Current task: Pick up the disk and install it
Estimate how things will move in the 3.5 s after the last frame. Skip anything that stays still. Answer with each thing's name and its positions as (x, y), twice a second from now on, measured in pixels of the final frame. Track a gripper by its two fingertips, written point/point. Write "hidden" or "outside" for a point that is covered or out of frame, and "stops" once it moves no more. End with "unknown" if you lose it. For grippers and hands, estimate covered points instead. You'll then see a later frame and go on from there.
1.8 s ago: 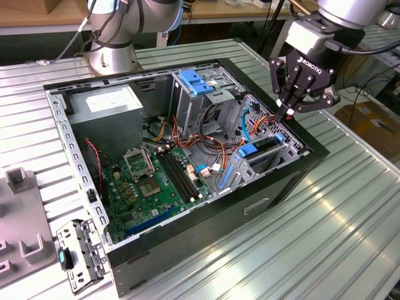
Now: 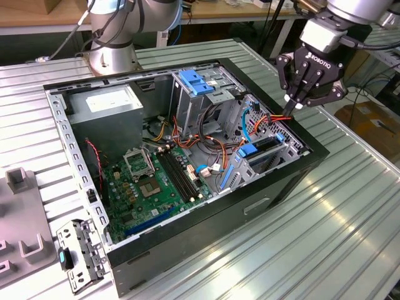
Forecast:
gripper: (288, 113)/(288, 113) (288, 113)/(288, 113) (289, 113)/(289, 113) (291, 111)/(291, 111) (292, 110)/(292, 110) (294, 110)/(294, 110) stops

